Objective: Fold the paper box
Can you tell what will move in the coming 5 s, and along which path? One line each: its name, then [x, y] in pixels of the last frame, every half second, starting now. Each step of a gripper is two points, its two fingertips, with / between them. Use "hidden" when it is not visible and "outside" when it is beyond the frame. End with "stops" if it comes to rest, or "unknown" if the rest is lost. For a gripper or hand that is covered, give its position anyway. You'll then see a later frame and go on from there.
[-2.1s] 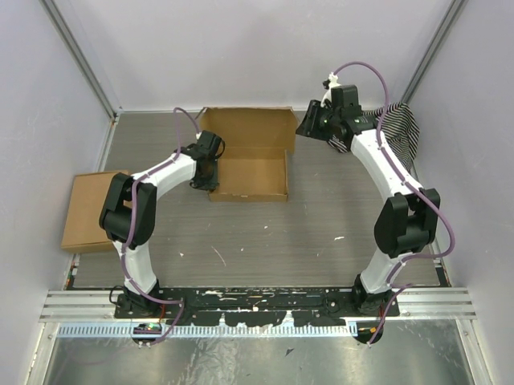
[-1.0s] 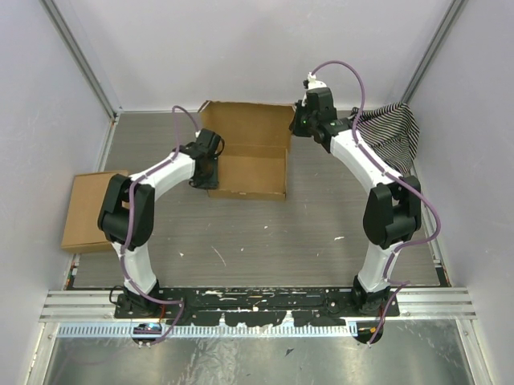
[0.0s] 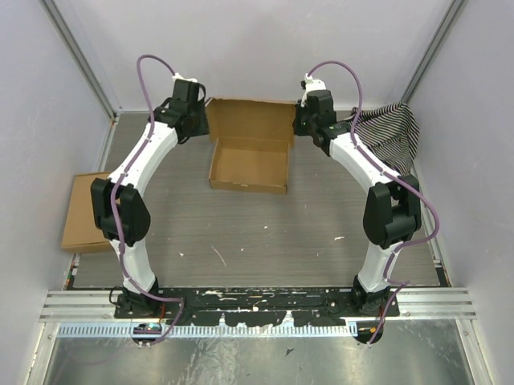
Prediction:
brown cardboard box: [251, 144] [250, 144] [249, 144] [246, 145] [242, 148] [241, 153] [240, 158] [240, 158] [239, 159] [240, 157] [243, 153]
robot's left gripper: [195, 131]/[205, 130] [198, 123]/[208, 121] [205, 117]/[205, 117] [208, 124]/[208, 124] [206, 135]/[206, 135] [204, 157]/[204, 157] [183, 156]/[195, 154] [184, 142]/[196, 140] [188, 130]/[196, 129] [199, 129]/[199, 129] [202, 132]/[202, 132]
robot's right gripper: [295, 124]/[295, 124] [294, 125]/[295, 125] [294, 125]/[294, 125] [291, 123]/[291, 123] [279, 127]/[280, 127] [281, 141]/[281, 141] [283, 144]/[284, 144] [284, 145]/[284, 145] [283, 145]/[283, 145] [280, 142]/[281, 142] [281, 130]/[281, 130]

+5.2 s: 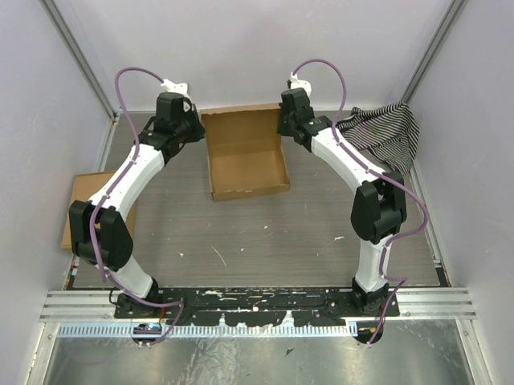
brown cardboard box: [245, 151] [245, 155] [247, 164] [247, 166] [247, 168] [249, 171] [243, 186] [240, 193] [238, 198] [238, 199] [241, 193]
robot's left gripper: [203, 130]/[203, 130] [205, 139]/[205, 139] [203, 148]/[203, 148] [188, 163]/[198, 162] [182, 124]/[195, 121] [200, 136]/[211, 134] [200, 162]/[210, 160] [196, 167]/[206, 165] [181, 150]/[195, 148] [182, 158]/[194, 155] [191, 173]/[202, 171]
robot's right gripper: [283, 126]/[283, 126] [286, 135]/[287, 135] [285, 146]/[286, 146] [294, 181]/[306, 182] [295, 132]/[296, 132] [268, 125]/[272, 125] [273, 152]/[277, 152] [272, 154]/[275, 155] [260, 169]/[267, 169] [283, 204]/[290, 204] [281, 215]/[287, 215]

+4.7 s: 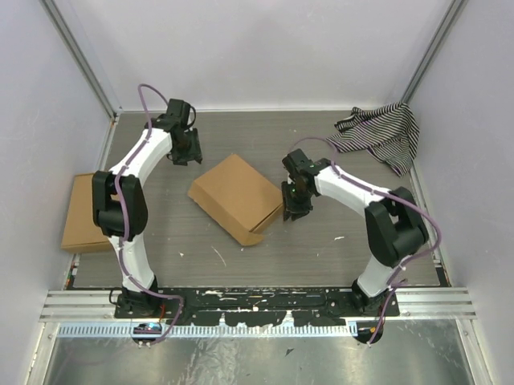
brown cardboard box: [238, 199] [245, 188] [252, 177] [252, 176] [252, 176] [253, 178] stops
robot's left gripper: [187, 164]/[199, 162] [192, 175]/[203, 173] [201, 169]/[211, 166] [190, 181]/[206, 178] [201, 170]/[217, 165] [209, 178]/[226, 179] [186, 172]/[204, 168] [186, 196]/[202, 191] [194, 202]/[212, 199] [197, 203]/[215, 200] [202, 199]/[220, 196]
robot's right gripper: [285, 219]/[292, 219] [283, 194]/[289, 195] [291, 165]/[298, 167] [286, 162]/[309, 168] [278, 159]/[297, 163] [279, 172]/[297, 175] [296, 159]/[307, 162] [277, 197]/[300, 200] [280, 207]/[303, 208] [279, 209]/[300, 209] [276, 208]/[296, 208]

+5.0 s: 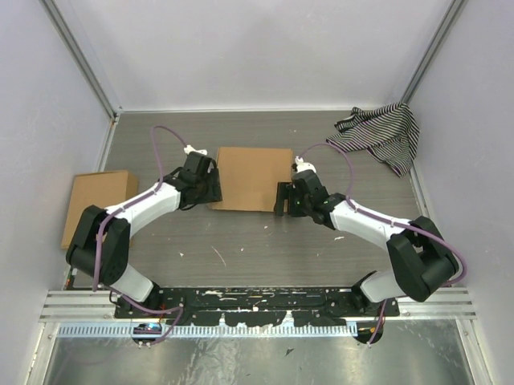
brown cardboard box: [253, 180] [254, 178] [255, 177] [256, 176] [255, 176] [254, 176] [255, 180] [256, 185] [255, 189] stops
robot's left gripper: [203, 198]/[220, 196] [206, 201]/[222, 199] [201, 191]/[225, 190] [207, 196]/[229, 195] [202, 182]/[227, 181] [211, 176]/[234, 175] [217, 186]/[237, 184] [217, 195]/[234, 192] [215, 201]/[234, 197] [201, 206]/[222, 203] [204, 210]/[223, 208]
robot's right gripper: [275, 208]/[296, 208] [274, 210]/[294, 209] [273, 207]/[297, 204] [273, 207]/[298, 205] [276, 199]/[302, 198] [275, 198]/[300, 196] [273, 202]/[294, 200] [276, 205]/[296, 204] [276, 205]/[301, 206] [279, 211]/[304, 211] [278, 217]/[302, 216]

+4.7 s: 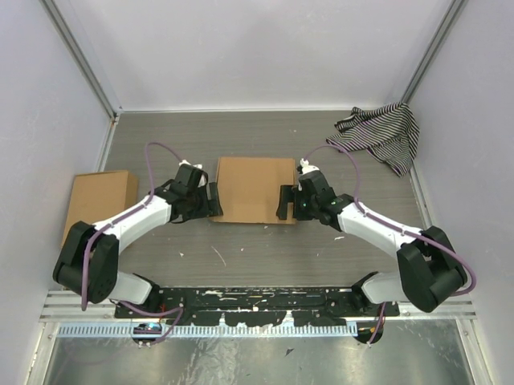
robot's left gripper: [201, 216]/[221, 212] [206, 205]/[225, 203] [209, 210]/[228, 209] [212, 213]/[226, 212] [215, 214]/[224, 213] [215, 212]/[223, 211] [213, 218]/[221, 217] [211, 218]/[220, 218] stops
robot's right gripper: [278, 213]/[302, 213] [277, 217]/[300, 216] [278, 218]/[299, 217] [278, 219]/[295, 218] [281, 220]/[294, 219] [285, 220]/[295, 220] [283, 217]/[294, 217] [282, 220]/[292, 220] stops

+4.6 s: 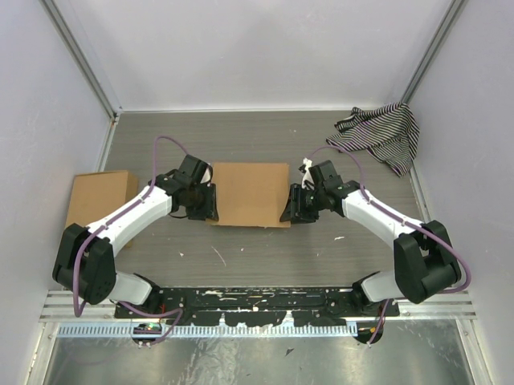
robot's left gripper: [208, 219]/[218, 218] [207, 219]/[216, 219] [203, 221]/[213, 221] [203, 221]/[212, 221] [204, 221]/[212, 220] [204, 221]/[212, 220] [205, 222]/[213, 221] [203, 222]/[212, 221] [197, 209]/[211, 208] [202, 196]/[216, 195] [197, 202]/[216, 199]
robot's right gripper: [280, 220]/[290, 222] [280, 219]/[289, 221] [278, 217]/[288, 219] [278, 217]/[289, 220] [275, 220]/[286, 221] [276, 222]/[284, 222] [277, 221]/[286, 221] [280, 218]/[291, 219] [279, 216]/[292, 216] [276, 212]/[291, 212] [275, 211]/[290, 211]

